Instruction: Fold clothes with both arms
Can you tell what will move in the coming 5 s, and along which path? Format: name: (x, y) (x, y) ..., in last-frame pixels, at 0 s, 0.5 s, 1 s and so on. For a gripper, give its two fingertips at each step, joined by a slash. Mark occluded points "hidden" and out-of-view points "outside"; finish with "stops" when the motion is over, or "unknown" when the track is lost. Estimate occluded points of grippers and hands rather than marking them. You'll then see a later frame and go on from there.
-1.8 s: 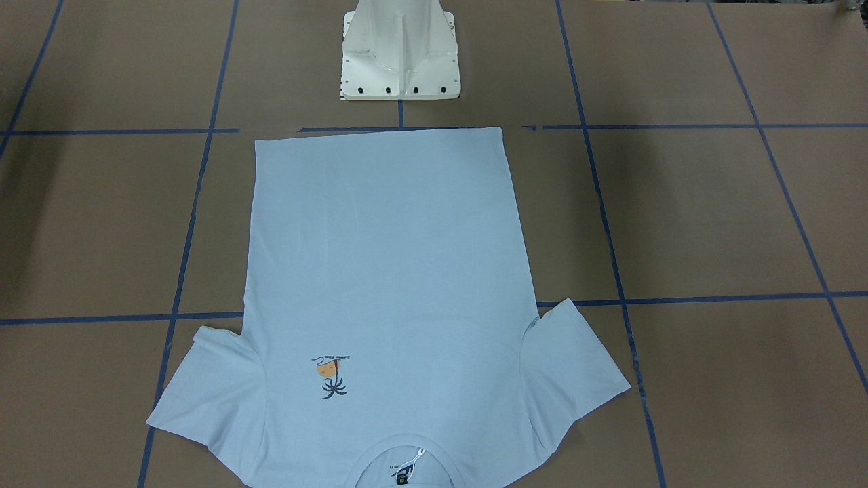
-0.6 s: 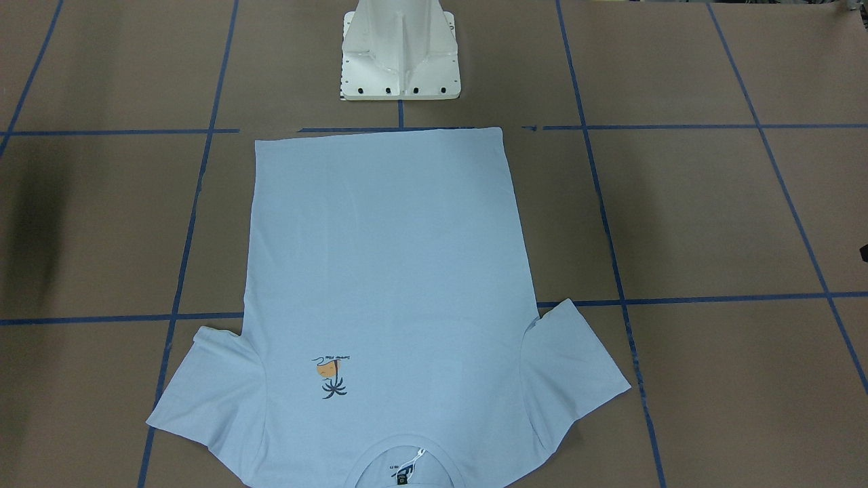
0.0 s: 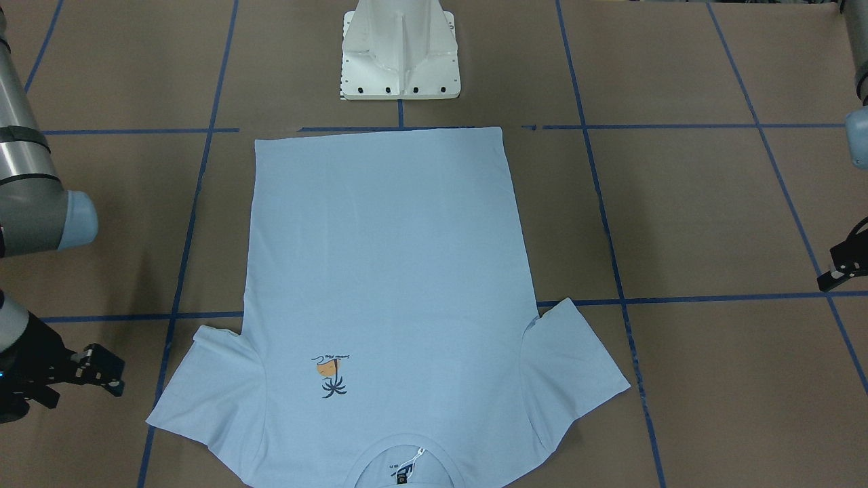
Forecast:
robot's left gripper: outside/(823, 287) outside/(823, 300) outside/(823, 302) outside/(823, 302) outside/(824, 302) outside/(825, 302) outside/(831, 303) outside/(848, 302) outside/(841, 308) (767, 372)/(705, 359) (659, 367)/(608, 368)
robot's right gripper: (116, 390)/(56, 401) (166, 410)/(109, 423) (177, 409)/(126, 421) (173, 411)/(137, 420) (164, 418)/(157, 419) (193, 412)/(193, 412) (286, 382)/(285, 382) (326, 398)/(325, 398) (336, 410)/(320, 411) (327, 402)/(272, 397) (269, 357)/(208, 348)

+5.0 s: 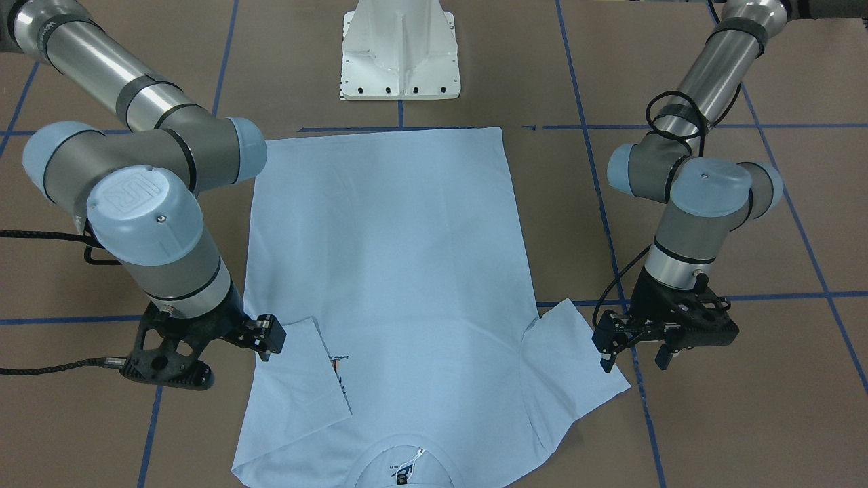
robot's left gripper: (658, 368)/(608, 369) (658, 376)/(609, 382) (650, 386)/(603, 392) (649, 389)/(606, 394) (648, 388)/(607, 392) (646, 387)/(606, 391) (643, 387)/(606, 391) (632, 390)/(613, 392) (618, 391)/(617, 391) (587, 379)/(586, 380) (473, 366)/(472, 366)
robot's right gripper: (266, 354)/(205, 346) (253, 333)/(191, 326) (254, 332)/(192, 325) (254, 332)/(192, 326) (254, 333)/(192, 327) (252, 334)/(191, 327) (249, 335)/(188, 329) stops

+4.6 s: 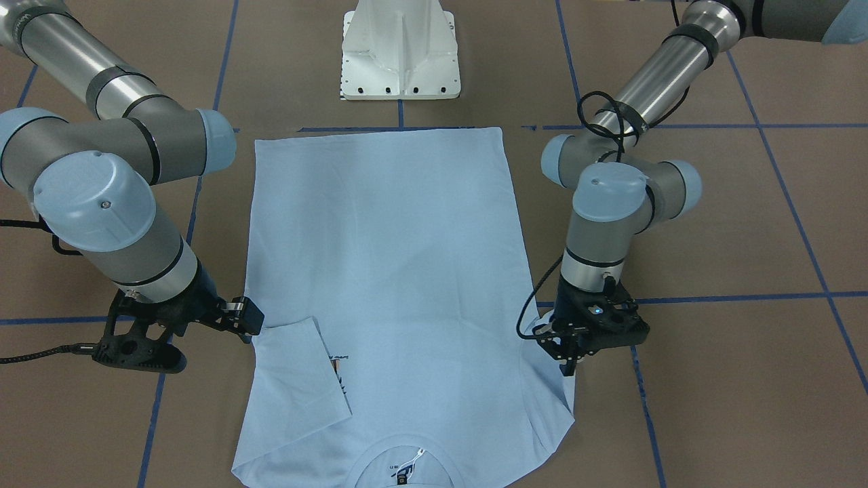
robot's left gripper: (567, 373)/(566, 373) (460, 371)/(459, 371) (454, 389)/(450, 390) (469, 375)/(426, 380) (514, 293)/(462, 287) (549, 216)/(500, 204) (553, 193)/(505, 179) stops
robot's right gripper: (248, 336)/(187, 330) (245, 336)/(186, 332) (245, 335)/(186, 331) (243, 332)/(185, 328) (233, 267)/(180, 263) (232, 177)/(187, 175) (253, 139)/(212, 139) (278, 134)/(238, 133) (287, 146)/(245, 143) (283, 153)/(243, 150) (280, 154)/(249, 151)

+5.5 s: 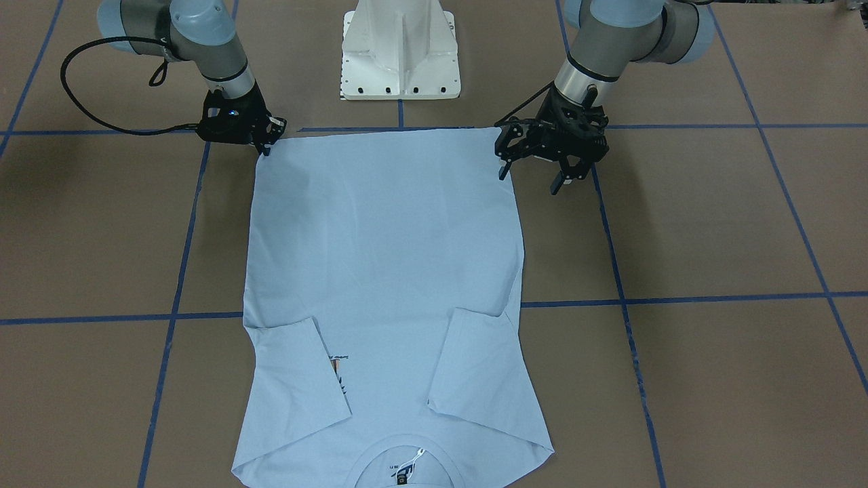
light blue T-shirt: (388, 320) (388, 320) (388, 320) (388, 320) (388, 320) (388, 320) (388, 320) (388, 320) (389, 319) (391, 313) (392, 297)
robot's left gripper: (550, 193)/(503, 179) (548, 192)/(502, 180) (522, 157)/(481, 154) (517, 129)/(478, 133) (514, 126)/(476, 130) (514, 132)/(477, 137) (514, 136)/(479, 140) (506, 139)/(486, 141) (496, 139)/(494, 140) (494, 128)/(493, 128) (496, 103)/(495, 103)
robot's right gripper: (267, 153)/(265, 153) (268, 152)/(267, 152) (271, 150)/(270, 150) (271, 151)/(270, 151) (270, 152)/(269, 152) (270, 153)/(269, 152) (269, 153)/(268, 153) (268, 154)/(267, 154) (268, 155)/(266, 155) (268, 150)/(267, 150) (257, 115)/(256, 115)

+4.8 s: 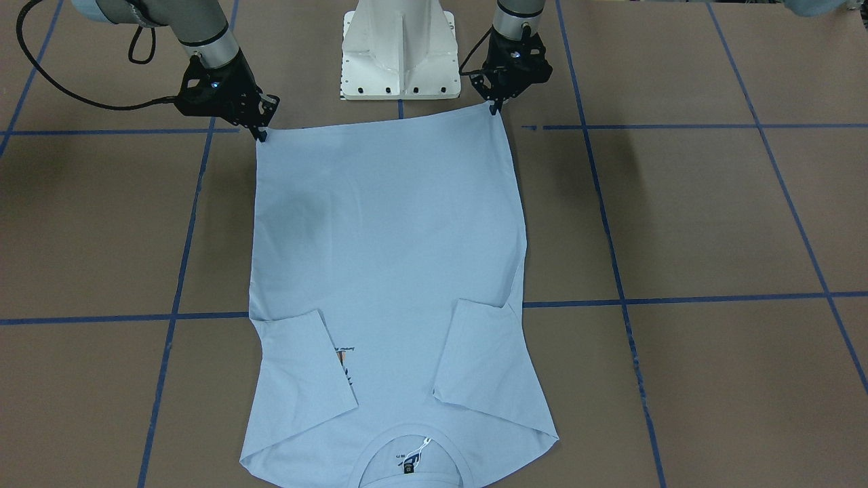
light blue T-shirt: (393, 309) (390, 284) (387, 258) (384, 232) (382, 261) (380, 277) (380, 288) (379, 300) stops
robot's left gripper: (495, 115)/(494, 115) (499, 85)/(498, 85) (503, 47)/(501, 46) (500, 71)/(498, 71) (510, 131)/(509, 131) (511, 208)/(510, 208) (536, 300)/(535, 301) (533, 338)/(532, 338) (525, 354)/(524, 354) (525, 356)/(517, 357) (539, 343)/(489, 350)
robot's right gripper: (263, 139)/(262, 139) (264, 82)/(263, 82) (269, 46)/(268, 46) (258, 88)/(256, 88) (233, 154)/(232, 154) (220, 220)/(218, 220) (215, 288)/(214, 287) (207, 339)/(206, 339) (215, 356)/(214, 355) (227, 358)/(215, 353) (241, 355)/(207, 340)

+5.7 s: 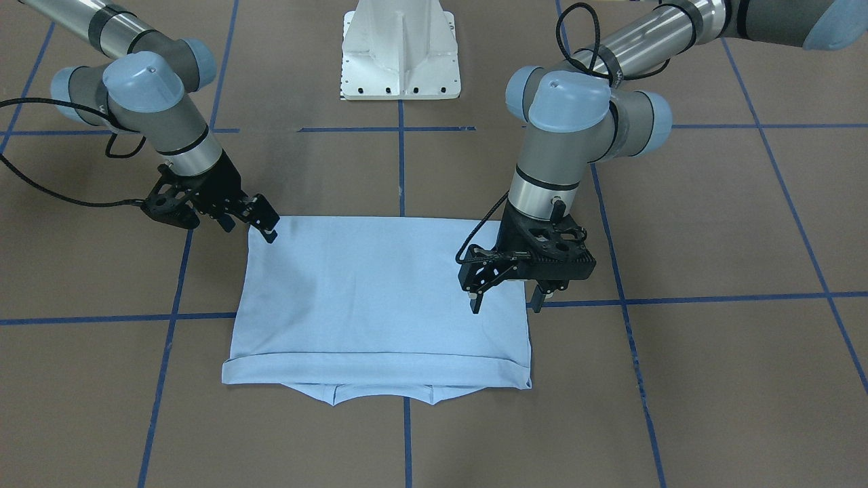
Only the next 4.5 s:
light blue T-shirt: (381, 306) (381, 306) (374, 294) (351, 255) (329, 216) (322, 199) (319, 187) (317, 174) stops
robot's left gripper: (532, 310)/(477, 311) (534, 306)/(479, 306) (533, 306)/(479, 306) (530, 304)/(476, 303) (531, 304)/(477, 303) (536, 304)/(483, 304) (522, 290)/(469, 287) (500, 211)/(456, 209) (470, 159)/(431, 167) (464, 167)/(432, 178)
robot's right gripper: (272, 241)/(233, 231) (276, 230)/(239, 221) (267, 231)/(253, 228) (264, 210)/(263, 209) (259, 111)/(258, 111) (281, 46)/(278, 46) (308, 64)/(275, 67) (308, 109)/(270, 113) (312, 121)/(274, 125) (316, 128)/(279, 131)

